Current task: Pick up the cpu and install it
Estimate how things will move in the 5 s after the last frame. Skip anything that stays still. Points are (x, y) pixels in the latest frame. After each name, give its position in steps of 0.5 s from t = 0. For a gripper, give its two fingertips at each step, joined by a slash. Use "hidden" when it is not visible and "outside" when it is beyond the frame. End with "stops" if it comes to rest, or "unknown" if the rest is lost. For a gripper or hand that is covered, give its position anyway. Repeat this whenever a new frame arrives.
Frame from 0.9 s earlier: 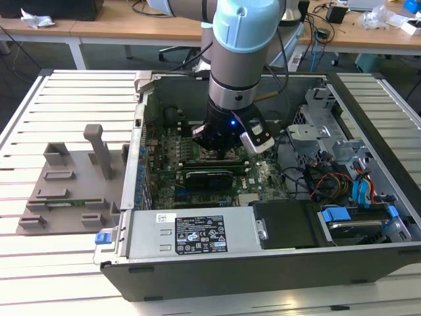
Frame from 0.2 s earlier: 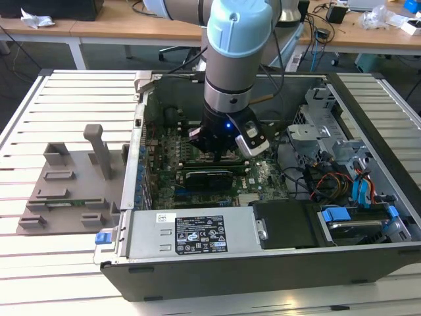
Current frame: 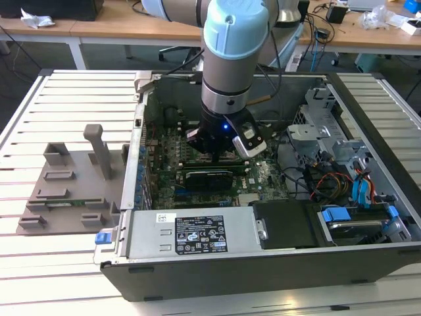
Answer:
gripper: (214, 164)/(214, 164) (212, 165)/(212, 165) (210, 166)/(210, 166) (207, 167)/(207, 167) (203, 165)/(203, 166) (196, 165)/(196, 165) stops

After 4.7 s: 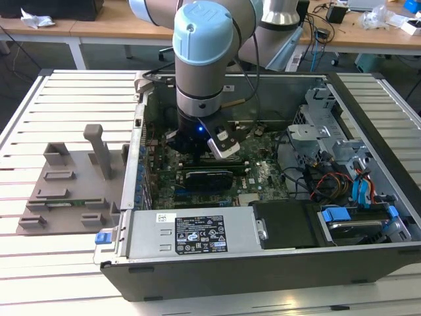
gripper: (196, 164)/(196, 164) (197, 165)/(197, 165) (197, 165)/(197, 165) (197, 162)/(197, 163) (200, 162)/(200, 162) (206, 161)/(206, 161) (213, 158)/(213, 158) (217, 155)/(217, 155) (219, 151)/(218, 151) (219, 145)/(219, 145) (220, 139)/(220, 139)

